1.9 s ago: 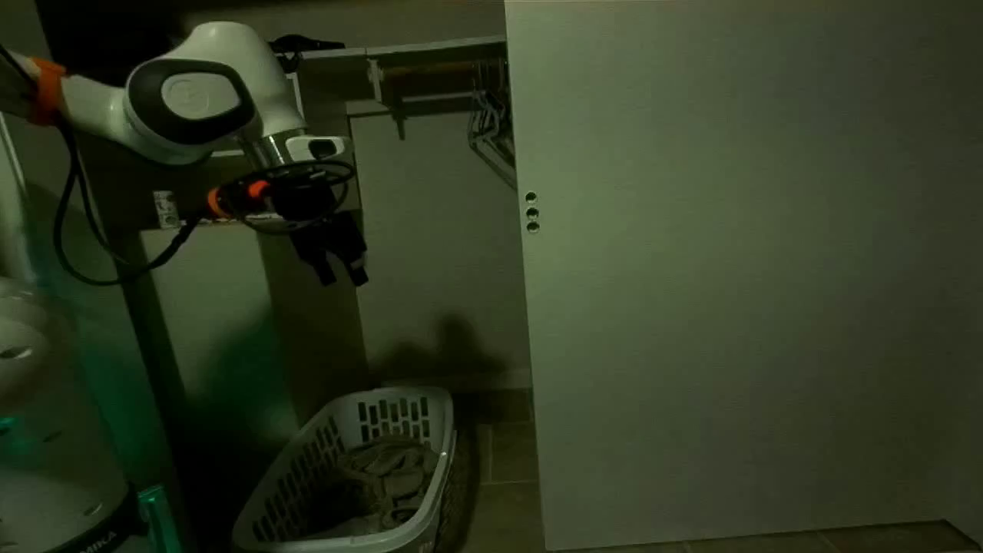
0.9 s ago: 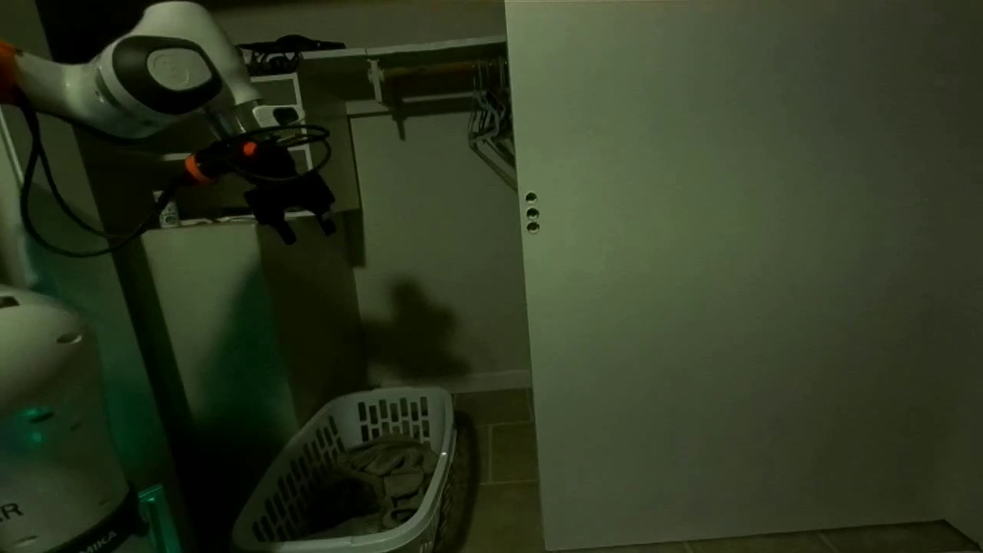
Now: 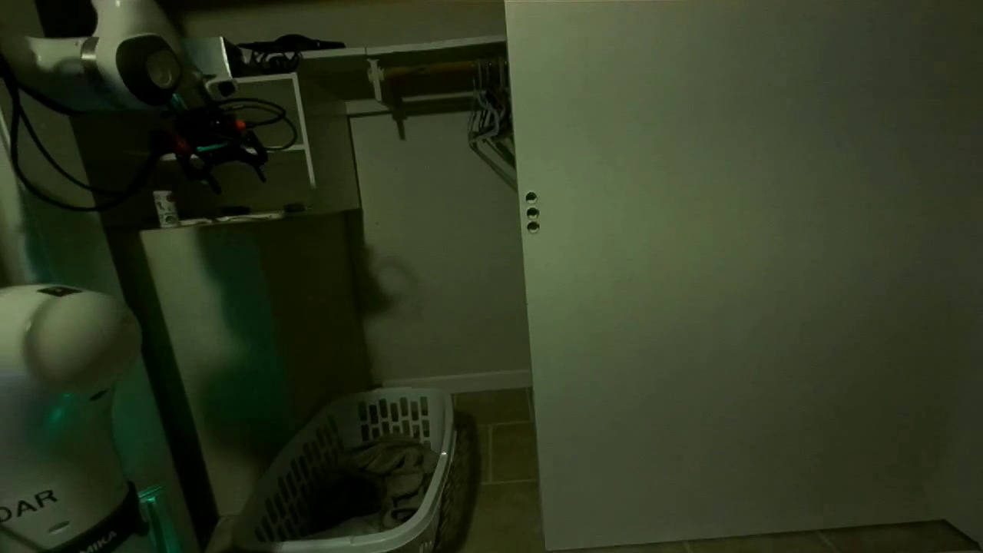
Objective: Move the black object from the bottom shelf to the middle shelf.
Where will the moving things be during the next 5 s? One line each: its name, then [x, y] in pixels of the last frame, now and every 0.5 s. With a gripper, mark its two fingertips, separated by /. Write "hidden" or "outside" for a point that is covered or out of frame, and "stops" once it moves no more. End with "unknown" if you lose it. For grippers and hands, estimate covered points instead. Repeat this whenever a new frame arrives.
gripper: [264, 179]/[222, 190] [265, 180]/[224, 190] [273, 163]/[235, 176] [271, 166]/[234, 174] [263, 174]/[226, 179] [268, 180]/[232, 184] [286, 188]/[253, 194] [293, 186]/[261, 191] [294, 196]/[263, 200] [292, 202]/[271, 204] [300, 200]/[269, 204]

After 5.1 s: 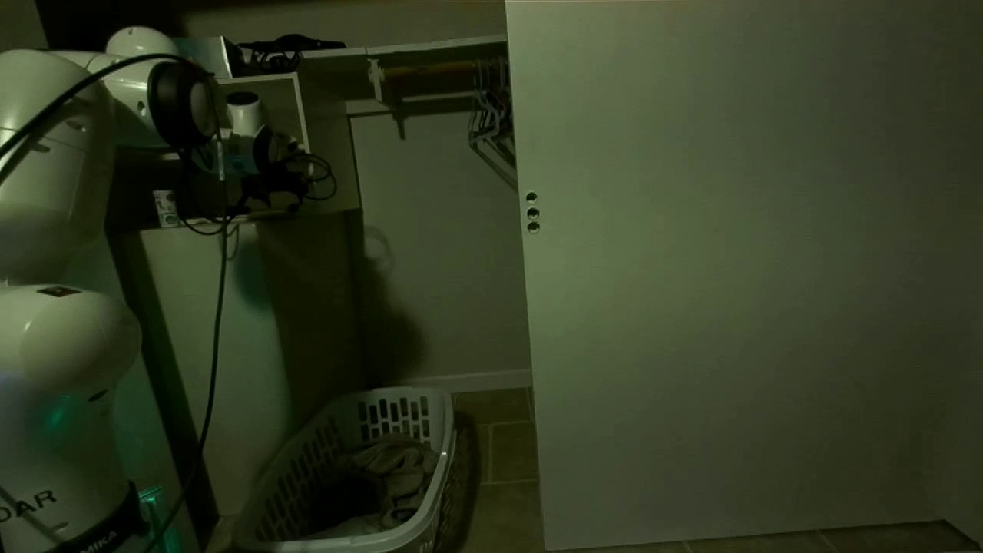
small black object: [293, 207] [291, 205] [287, 197] [276, 185] [266, 183] hidden hidden hidden [258, 134] [266, 136] [273, 141]
gripper: [300, 201]/[271, 205] [295, 208]/[282, 209] [289, 197]/[280, 198] [280, 187]/[270, 189] [269, 180]/[259, 181] [254, 159]/[243, 160] [244, 136]/[232, 137] [261, 119]/[250, 120] [260, 132]/[249, 132] [272, 136]/[261, 137] [280, 135]/[261, 137]

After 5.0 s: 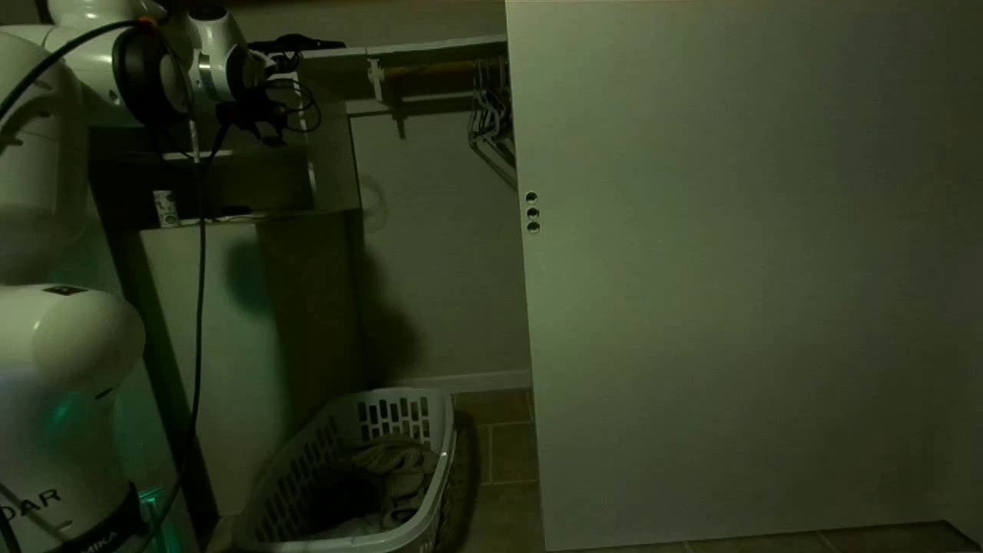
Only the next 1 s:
gripper: [280, 135]/[261, 137] [273, 120]/[239, 123] [259, 120]/[223, 125]

